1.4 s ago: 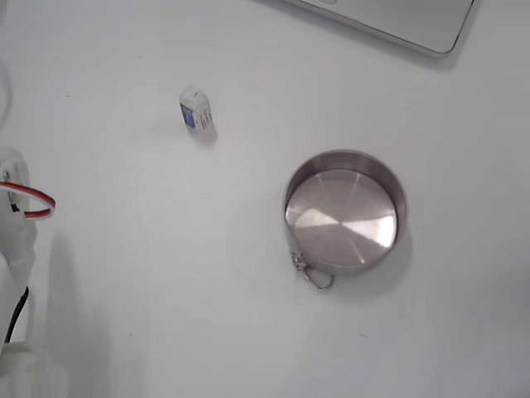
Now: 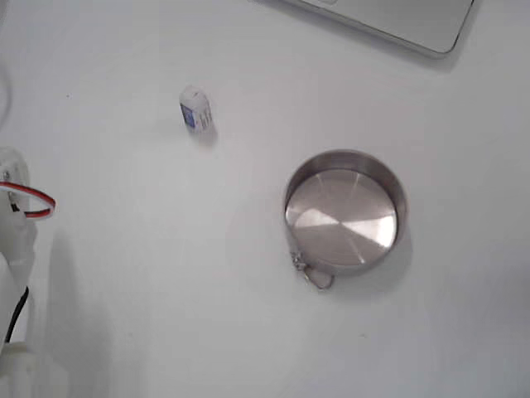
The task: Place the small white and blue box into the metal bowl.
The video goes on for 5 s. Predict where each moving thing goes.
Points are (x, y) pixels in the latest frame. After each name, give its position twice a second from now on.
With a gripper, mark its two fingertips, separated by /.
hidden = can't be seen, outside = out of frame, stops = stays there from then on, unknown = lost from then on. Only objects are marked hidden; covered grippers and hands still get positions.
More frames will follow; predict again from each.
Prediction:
white robot gripper: outside outside outside (72, 75)/(81, 78) (134, 76)/(143, 79) (160, 103)/(167, 106) (163, 118)/(195, 124) (169, 134)/(204, 140) (175, 118)/(217, 127) (175, 103)/(219, 114) (178, 91)/(225, 103)

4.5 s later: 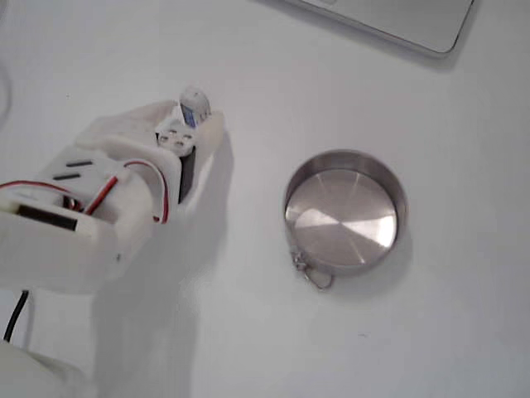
small white and blue box: (195, 109) (195, 109) (196, 109) (224, 93) (257, 99) (298, 141) (338, 182) (327, 194) (319, 203) stops
white robot gripper: (175, 103)/(219, 114) (178, 91)/(225, 103) (184, 94)/(215, 102) (212, 76)/(246, 86) (247, 81)/(281, 95) (292, 121)/(322, 140) (336, 161)/(364, 185) (332, 155)/(367, 185) (300, 138)/(328, 162) (181, 87)/(191, 91) (29, 22)/(39, 24)

